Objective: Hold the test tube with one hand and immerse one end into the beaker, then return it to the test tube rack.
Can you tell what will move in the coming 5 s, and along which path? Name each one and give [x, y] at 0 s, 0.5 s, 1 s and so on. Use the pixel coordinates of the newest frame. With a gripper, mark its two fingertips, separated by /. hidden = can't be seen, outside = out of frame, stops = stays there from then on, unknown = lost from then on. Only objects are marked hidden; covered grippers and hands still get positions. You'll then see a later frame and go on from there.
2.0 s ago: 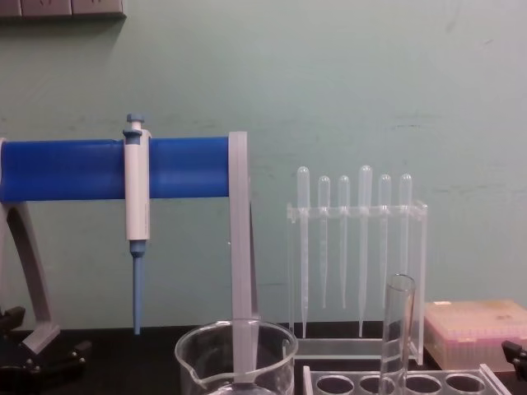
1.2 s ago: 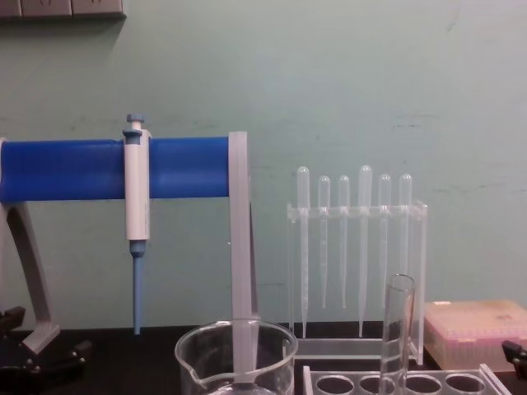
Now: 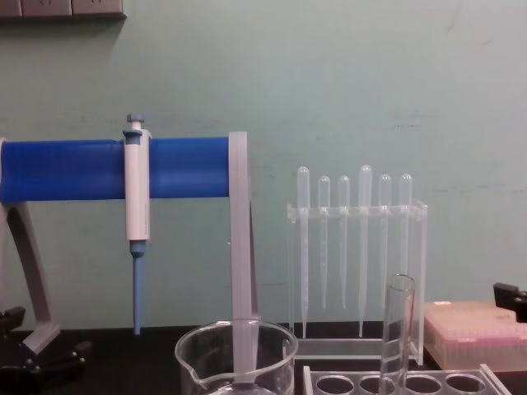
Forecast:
glass test tube with liquid: [393, 370] [393, 370] [393, 370] [393, 370] [393, 370] [393, 370] [396, 365] [396, 360] [393, 313] [391, 266] [388, 218]
robot's right gripper: [502, 298]/outside outside/[522, 329] outside/[452, 328] [399, 381]/[406, 315] [376, 363]/[387, 303] [377, 356]/[386, 310] [383, 341]/[386, 323] [386, 332]/[389, 317] [388, 235]/[391, 226] [378, 176]/[380, 169] [378, 171]/[380, 164]

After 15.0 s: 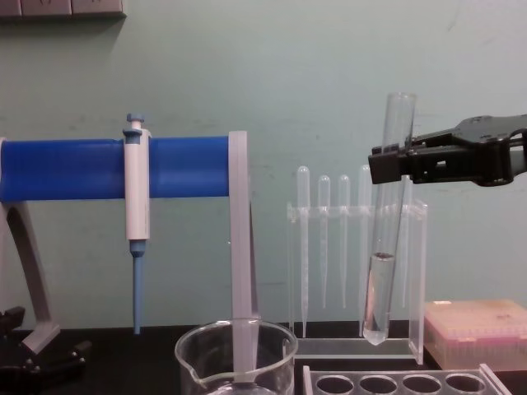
glass test tube with liquid: [388, 219] [385, 211] [312, 200] [259, 236] [245, 317] [246, 344] stops
robot's right gripper: [378, 172]/[380, 165] [374, 163]/[376, 156] [303, 122]/[307, 117] [236, 196]/[242, 188] [230, 297]/[237, 286] [231, 319]/[238, 307] stops

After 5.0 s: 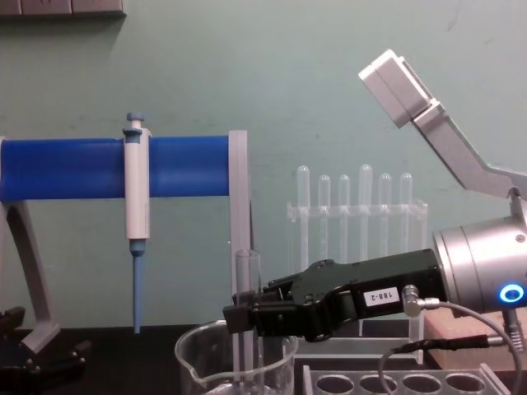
glass test tube with liquid: [249, 346] [249, 346] [249, 346] [249, 346] [249, 346] [249, 346] [249, 346] [249, 344] [248, 331] [268, 308] [321, 271]
robot's right gripper: [233, 319]/[240, 308] [233, 319]/[240, 308] [233, 319]/[240, 308] [233, 319]/[240, 308] [233, 319]/[240, 308] [233, 319]/[240, 308] [233, 319]/[240, 308] [233, 319]/[240, 308] [233, 319]/[240, 308] [236, 235]/[243, 226] [269, 137]/[275, 132]

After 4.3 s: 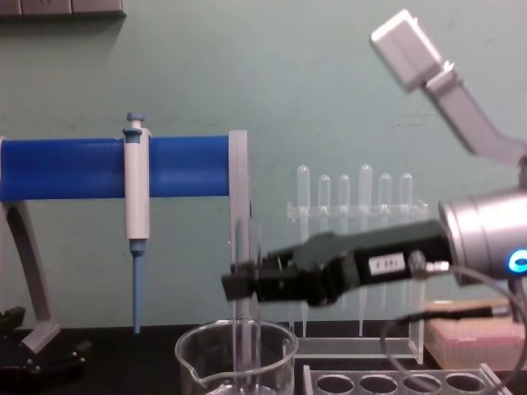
glass test tube with liquid: [247, 323] [300, 286] [353, 249] [406, 211] [411, 252] [416, 293] [409, 308] [405, 334] [405, 349] [408, 356] [410, 362]
robot's right gripper: [232, 287]/[238, 278] [250, 169]/[256, 163] [328, 104]/[332, 99] [397, 169]/[399, 160] [408, 232]/[409, 221] [405, 255]/[408, 244] [398, 266]/[401, 255] [392, 306]/[396, 294] [392, 320]/[396, 307] [387, 320]/[395, 291] [424, 193]/[453, 171]

